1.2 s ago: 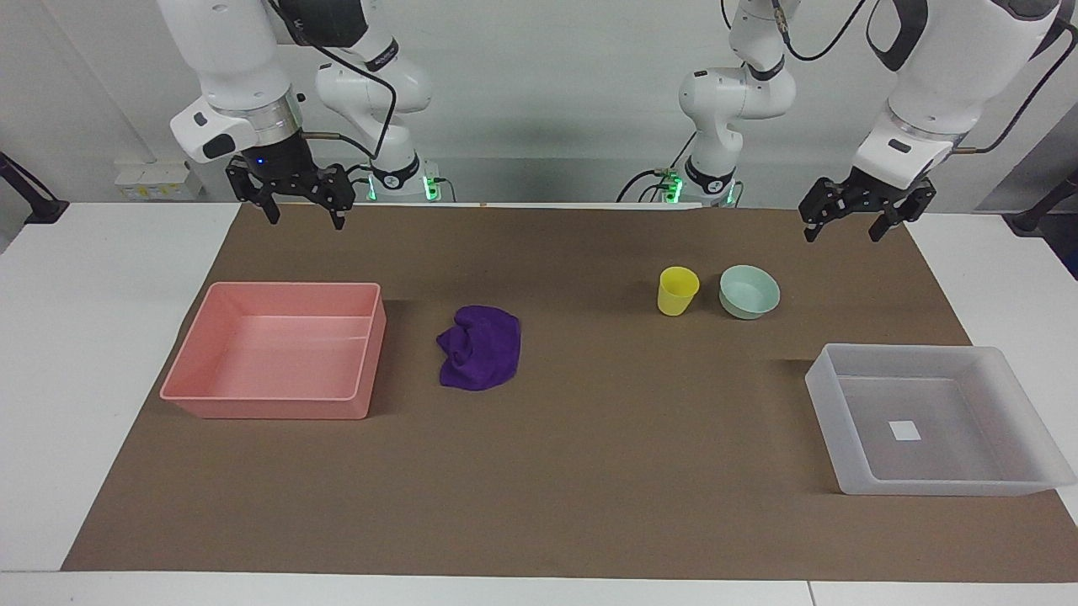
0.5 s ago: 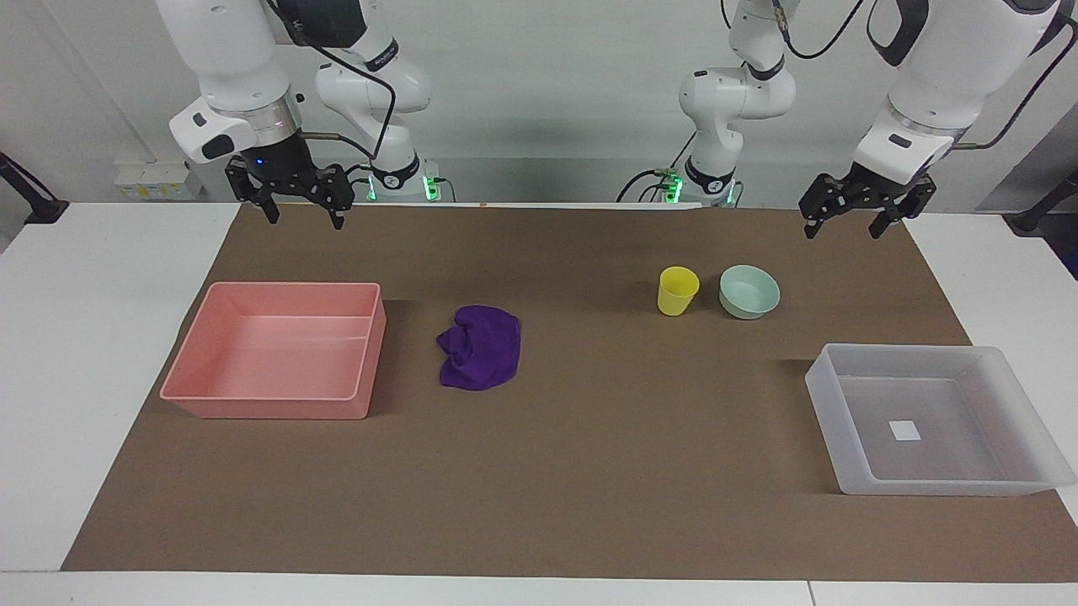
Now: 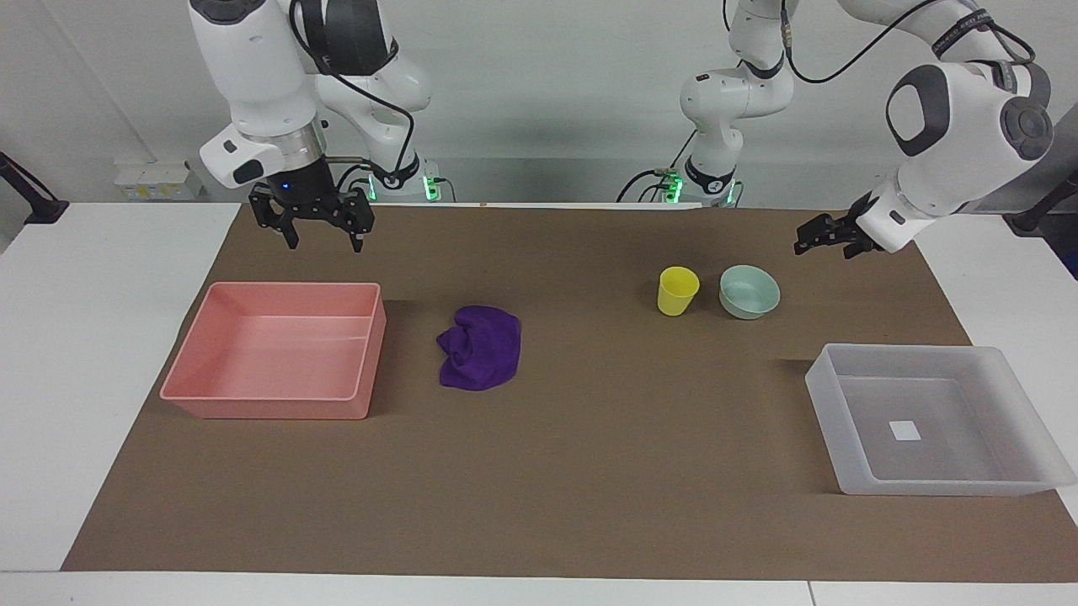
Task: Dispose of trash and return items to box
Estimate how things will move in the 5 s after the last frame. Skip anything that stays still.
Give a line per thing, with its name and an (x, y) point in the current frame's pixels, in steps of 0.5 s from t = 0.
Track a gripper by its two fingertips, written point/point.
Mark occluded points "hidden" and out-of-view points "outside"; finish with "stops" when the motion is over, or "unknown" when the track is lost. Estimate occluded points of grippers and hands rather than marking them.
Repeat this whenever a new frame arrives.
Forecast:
purple cloth: (480, 347) (480, 347) (480, 347) (479, 349) (477, 352) (459, 349) (391, 321) (315, 300) (275, 303) (315, 354) (315, 355)
pale green bowl: (750, 291) (750, 291) (750, 291) (791, 273) (850, 269) (904, 325) (916, 392) (898, 413) stops
robot's left gripper: (798, 249)/(845, 252) (776, 291)/(814, 292) (761, 297)/(774, 298) (780, 280)/(781, 280) (884, 276)/(886, 276) (949, 381)/(951, 381) (919, 408)/(920, 408) (914, 409)/(939, 405) (910, 379)/(961, 377) (790, 306)/(842, 312) (716, 273)/(762, 283)
robot's right gripper: (295, 242)/(355, 246) (375, 293)/(428, 293) (431, 339)/(479, 335) (455, 355)/(500, 354) (463, 354)/(482, 355) (428, 328)/(431, 329) (341, 296)/(344, 297) (278, 293)/(282, 294) (255, 294)/(258, 295) (239, 288)/(276, 298) (223, 251)/(279, 266)

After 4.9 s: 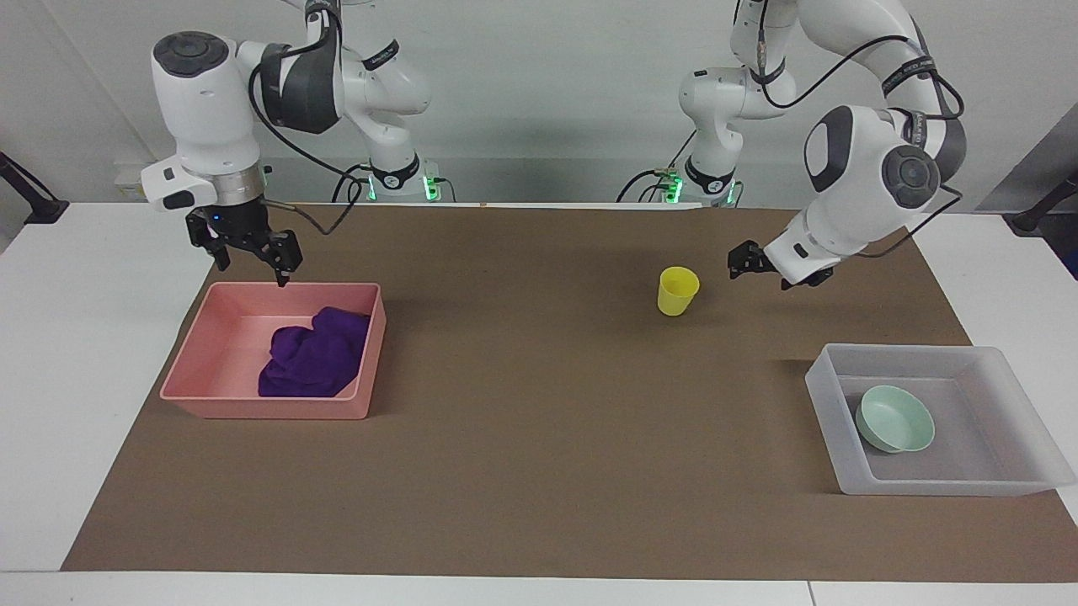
yellow cup: (677, 290) (677, 290) (677, 291) (681, 289) (685, 287) (740, 282) (861, 324) (904, 391) (903, 394) (893, 402) (894, 401)
robot's left gripper: (726, 274)/(773, 283) (693, 279)/(737, 289) (684, 288)/(725, 298) (694, 295)/(706, 297) (701, 291)/(704, 292) (803, 278)/(805, 278) (919, 334)/(921, 335) (924, 389)/(926, 389) (910, 395)/(912, 395) (913, 392)/(950, 391) (888, 320)/(946, 321)
robot's right gripper: (225, 259)/(281, 274) (216, 212)/(273, 226) (215, 218)/(273, 232) (218, 217)/(276, 230) (220, 212)/(278, 226) (222, 211)/(279, 225) (234, 214)/(291, 224) stops

